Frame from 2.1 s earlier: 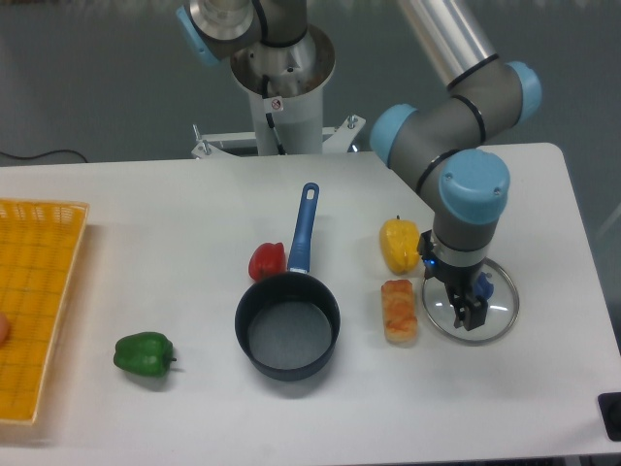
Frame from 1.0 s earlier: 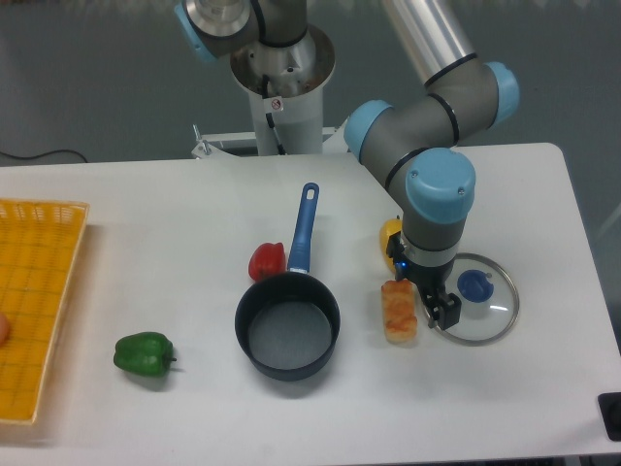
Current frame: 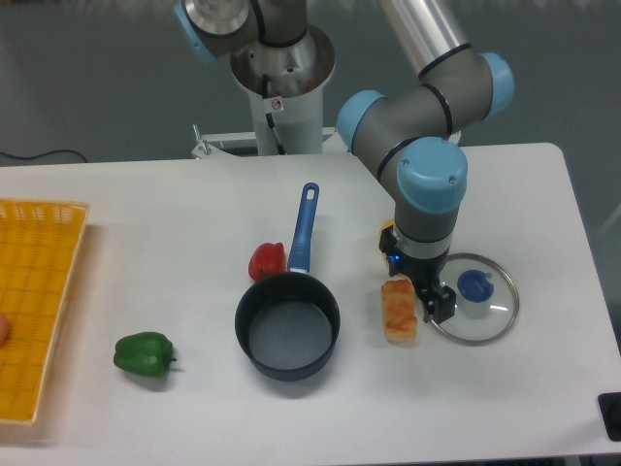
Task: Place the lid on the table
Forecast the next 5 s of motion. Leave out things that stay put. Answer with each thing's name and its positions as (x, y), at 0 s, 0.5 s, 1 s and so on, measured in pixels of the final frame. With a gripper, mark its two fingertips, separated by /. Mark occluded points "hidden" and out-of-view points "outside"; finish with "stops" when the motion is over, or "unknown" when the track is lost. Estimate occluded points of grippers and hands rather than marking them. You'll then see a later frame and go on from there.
gripper: (429, 317)/(396, 275) (429, 316)/(396, 273) (428, 317)/(396, 274) (432, 316)/(399, 274) (444, 316)/(411, 274) (475, 306)/(441, 266) (486, 309)/(453, 270) (488, 312)/(454, 273) (489, 309)/(454, 272) (486, 307)/(455, 274) (485, 298)/(456, 265)

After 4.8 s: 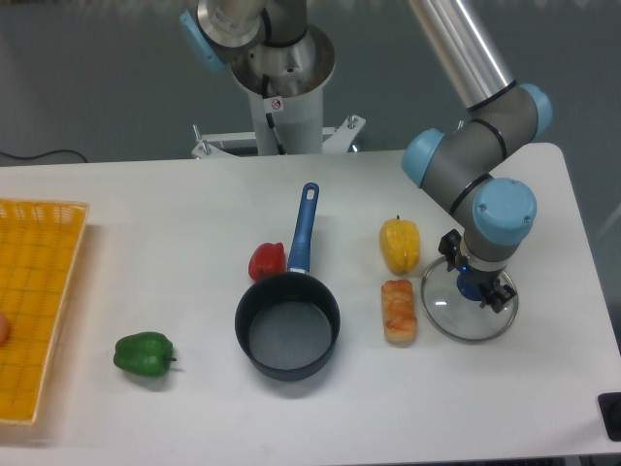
gripper: (483, 303)/(452, 270) (482, 297)/(456, 269) (471, 300)/(449, 278) (472, 305)/(449, 282) (479, 303)/(455, 281) (484, 303)/(458, 280) (487, 301)/(461, 279) (491, 298)/(464, 276) (484, 302)/(459, 280) (478, 306)/(454, 283) (478, 307)/(453, 284)

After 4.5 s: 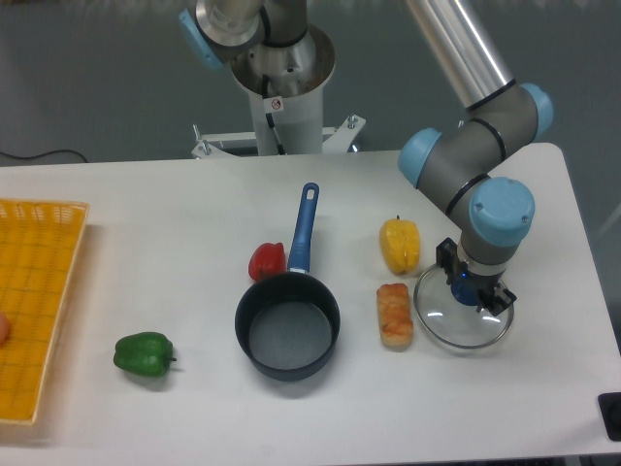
gripper: (478, 306)/(454, 283) (478, 307)/(453, 284) (477, 309)/(451, 284) (482, 313)/(445, 278) (485, 311)/(447, 275) (478, 310)/(440, 273) (466, 314)/(427, 275) (455, 317)/(417, 278) stops

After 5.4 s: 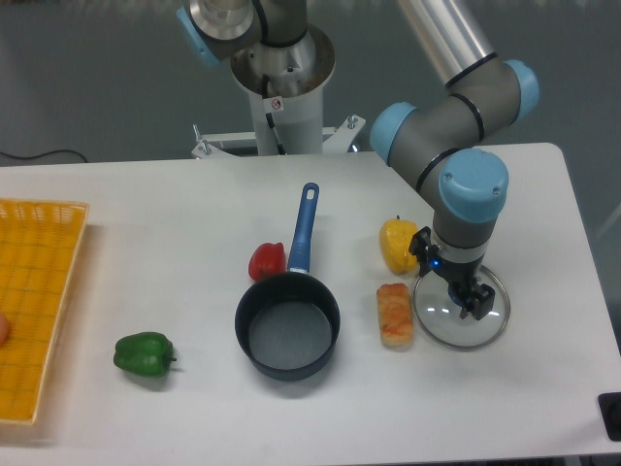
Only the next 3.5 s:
gripper: (465, 312)/(427, 274) (467, 312)/(428, 274) (474, 307)/(435, 270) (480, 302)/(441, 265) stops

